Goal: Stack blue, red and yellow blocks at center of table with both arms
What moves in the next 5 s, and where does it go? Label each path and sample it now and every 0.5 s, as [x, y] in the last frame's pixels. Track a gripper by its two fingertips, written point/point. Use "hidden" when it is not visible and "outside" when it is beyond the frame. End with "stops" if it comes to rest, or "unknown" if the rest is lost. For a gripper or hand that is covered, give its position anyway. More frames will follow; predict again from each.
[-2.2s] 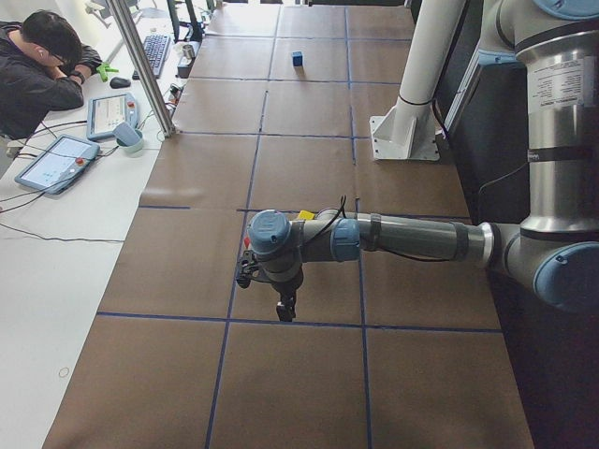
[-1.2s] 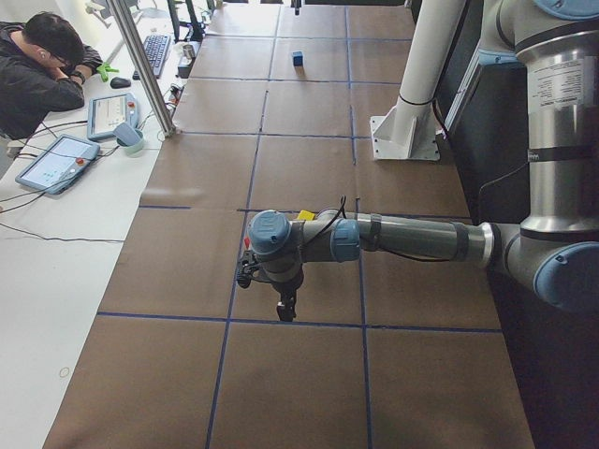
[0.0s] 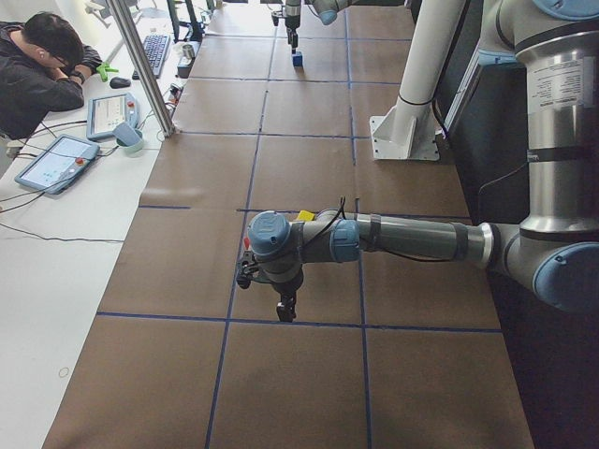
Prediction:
blue block: [297, 59] [297, 59] [296, 60] [293, 64] [291, 67] [288, 78] [284, 104] [281, 128] [282, 130] stops
robot's right gripper: [301, 59]/[298, 51] [305, 64]/[302, 56] [307, 68]/[304, 60] [306, 68]/[304, 63] [298, 70]/[298, 65] [290, 94]/[290, 88] [283, 119]/[284, 113] [285, 134]/[287, 127] [286, 137]/[288, 129] [281, 133]/[284, 120] [259, 101]/[264, 91]

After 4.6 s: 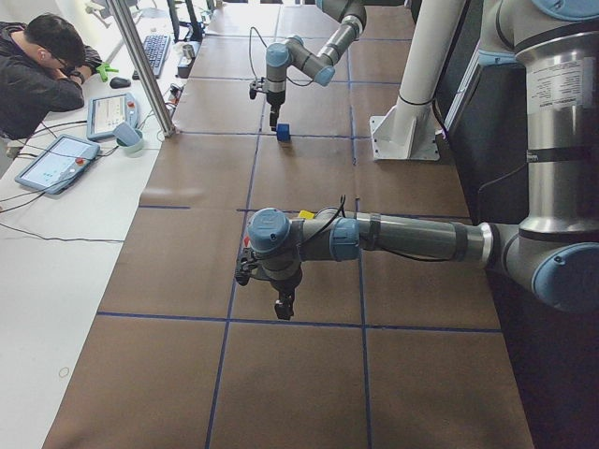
red block: [256, 243] hidden hidden hidden [256, 243] [256, 243] [256, 243] [256, 243] [254, 238] [250, 227] [251, 202]
robot's left gripper: [291, 314]/[297, 282] [289, 311]/[296, 279] [281, 301]/[290, 270] [256, 279]/[269, 250] [240, 262]/[258, 237] [245, 246]/[265, 226] [246, 248]/[264, 230] [250, 253]/[268, 236] [251, 249]/[266, 234] [245, 237]/[255, 227] [246, 207]/[253, 197]
robot's right gripper: [275, 127]/[279, 115] [257, 90]/[261, 80] [262, 50]/[262, 41] [287, 26]/[282, 17] [316, 13]/[311, 5] [323, 9]/[320, 1] stops

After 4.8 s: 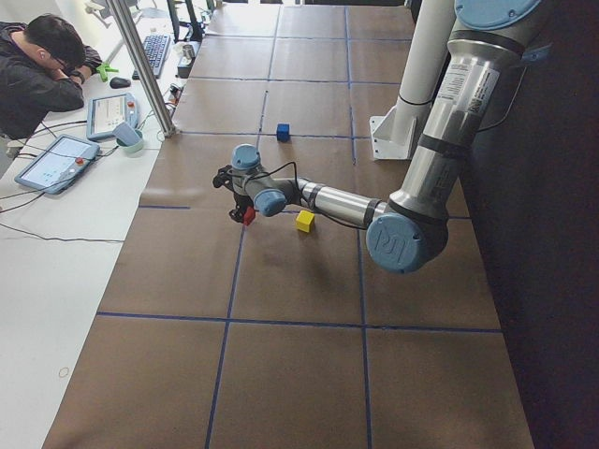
red block: [246, 215] [260, 182] [273, 148] [284, 125] [290, 122] [286, 122] stops
robot's left gripper: [242, 223]/[251, 213] [253, 181]/[259, 170] [269, 145]/[272, 135] [285, 131]/[286, 123] [289, 129]/[291, 121] [286, 129]/[287, 121] stops

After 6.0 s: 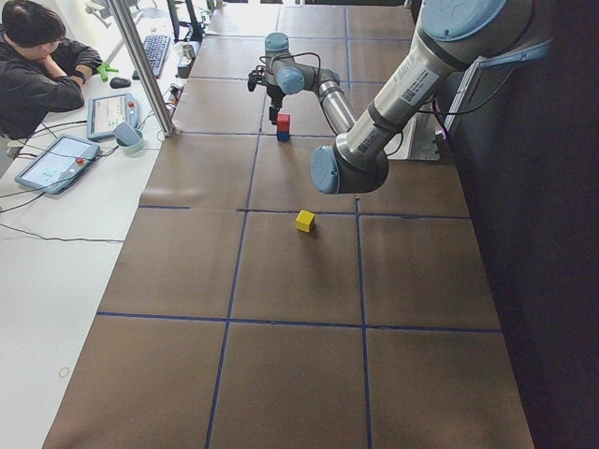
yellow block: [305, 221] [305, 221] [305, 221] [305, 221] [305, 221] [305, 221] [305, 221] [304, 201] [301, 171] [287, 130] [283, 116]
robot's left gripper: [275, 126]/[280, 110] [274, 162]/[284, 145] [288, 212]/[302, 194] [293, 224]/[303, 204] [295, 224]/[305, 205] [298, 228]/[308, 209] [301, 231]/[309, 214] [302, 221]/[308, 210] [296, 178]/[301, 168] [285, 136]/[288, 127] [279, 119]/[281, 111]

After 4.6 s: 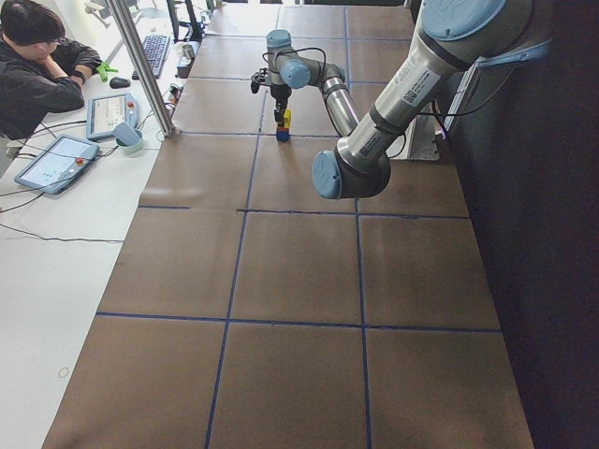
robot's left gripper: [282, 128]/[284, 119] [280, 119]/[282, 110] [282, 118]/[283, 110] [282, 119]/[284, 111] [283, 120]/[284, 112] [282, 120]/[283, 111] [281, 120]/[283, 111] [280, 120]/[281, 111] [279, 120]/[281, 112] [279, 120]/[281, 107] [272, 116]/[275, 101]

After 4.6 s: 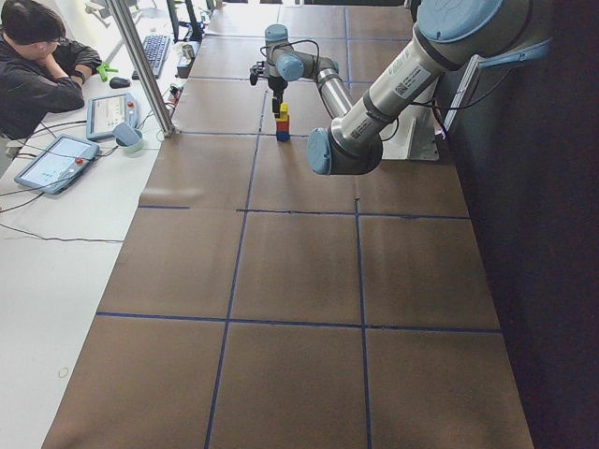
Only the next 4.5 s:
robot's left gripper: [278, 118]/[281, 105] [269, 120]/[272, 105] [250, 154]/[258, 135] [231, 227]/[245, 204] [258, 302]/[269, 272] [278, 326]/[287, 293] [276, 323]/[285, 290] [278, 325]/[287, 292] [280, 328]/[289, 294] [283, 331]/[291, 298]

